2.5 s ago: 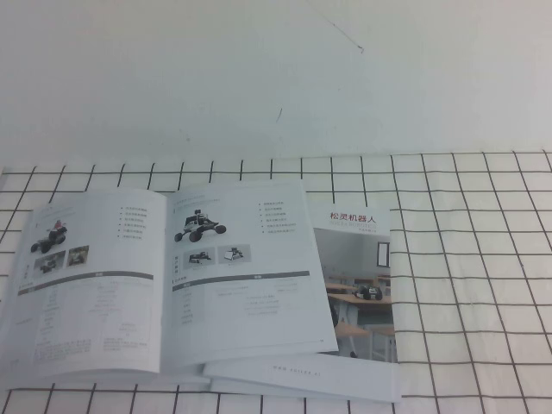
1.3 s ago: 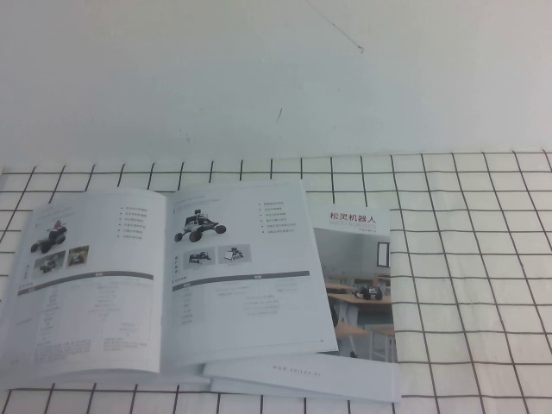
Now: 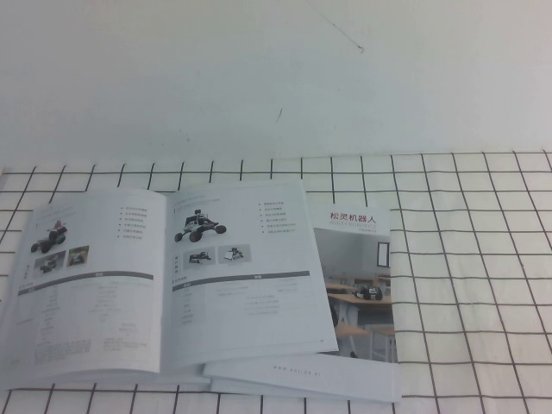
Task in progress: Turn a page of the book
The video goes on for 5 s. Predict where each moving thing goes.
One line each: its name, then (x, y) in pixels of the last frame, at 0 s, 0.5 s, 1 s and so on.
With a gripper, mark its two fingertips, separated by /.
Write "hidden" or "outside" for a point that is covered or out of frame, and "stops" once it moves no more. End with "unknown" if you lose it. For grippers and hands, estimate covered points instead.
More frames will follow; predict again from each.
book page: (243, 273) (243, 273) (243, 273) (243, 273) (243, 273) (243, 273) (243, 273) (243, 273) (243, 273) (247, 261) (248, 264)
robot's left gripper: outside outside outside outside outside outside (65, 253)/(65, 253) (118, 275)/(118, 275) (113, 312)/(113, 312) (129, 326)/(129, 326) (131, 326)/(131, 326)
robot's right gripper: outside outside outside outside outside outside outside (439, 231)/(439, 231) (352, 290)/(366, 284) (299, 269)/(321, 265) (306, 268)/(328, 263)

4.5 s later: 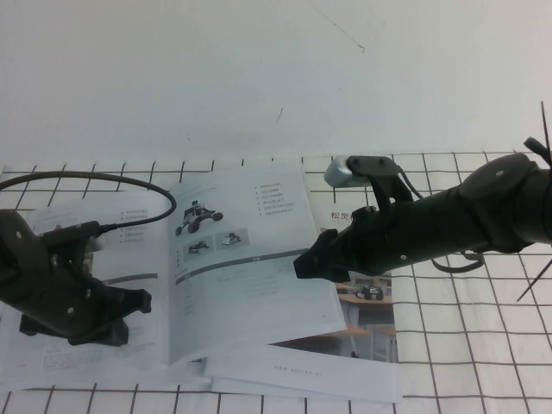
book page: (247, 261) (248, 264) (248, 263) (245, 260) (228, 238) (204, 222) (186, 220) (176, 222) (148, 242) (115, 267) (89, 286)
robot's left gripper: (129, 326)/(129, 326) (131, 326)/(131, 326) (131, 325)/(131, 325) (131, 325)/(131, 325) (131, 325)/(131, 325) (136, 325)/(136, 325) (137, 324)/(137, 324) (122, 262)/(122, 262) (78, 175)/(79, 175) (86, 166)/(86, 166) (22, 170)/(23, 170)
robot's right gripper: (299, 269)/(321, 265) (306, 268)/(328, 263) (307, 270)/(329, 265) (302, 277)/(324, 273) (268, 258)/(285, 255) (232, 220)/(238, 215) (205, 227)/(211, 222) (183, 244)/(193, 236) (131, 300)/(142, 285) (90, 348)/(105, 326) (243, 174)/(243, 174)

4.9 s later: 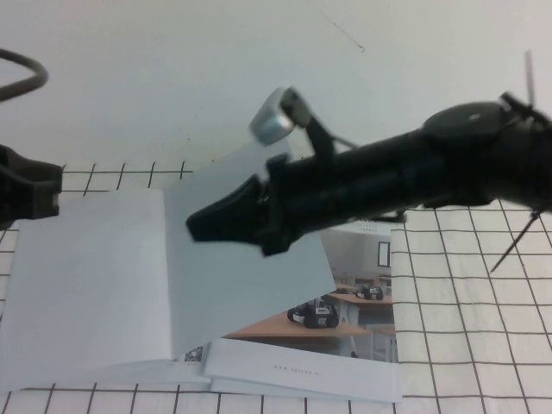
robot's left gripper: (44, 167)/(44, 167) outside outside outside outside outside outside outside stops
robot's right gripper: (197, 226)/(197, 225) (454, 42)/(454, 42) outside outside outside outside outside outside outside outside outside

